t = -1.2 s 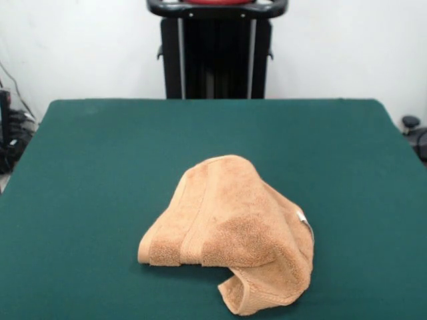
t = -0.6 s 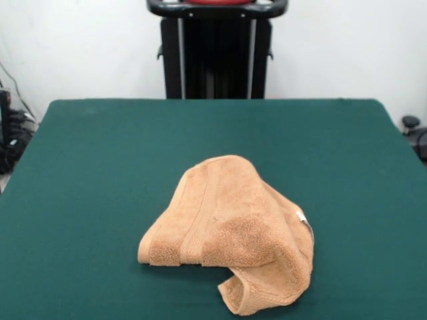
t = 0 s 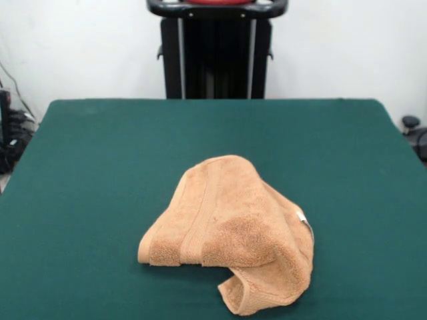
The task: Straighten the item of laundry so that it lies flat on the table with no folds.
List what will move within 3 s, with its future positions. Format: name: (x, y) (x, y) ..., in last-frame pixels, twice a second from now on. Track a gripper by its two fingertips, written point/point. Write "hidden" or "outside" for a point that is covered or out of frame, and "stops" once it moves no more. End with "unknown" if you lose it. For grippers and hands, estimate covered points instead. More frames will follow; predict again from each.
gripper: outside (132, 2)/outside (132, 32)/(98, 24) (132, 29)/(97, 20) (136, 34)/(101, 25) (146, 47)/(111, 39) (160, 86)/(128, 78)

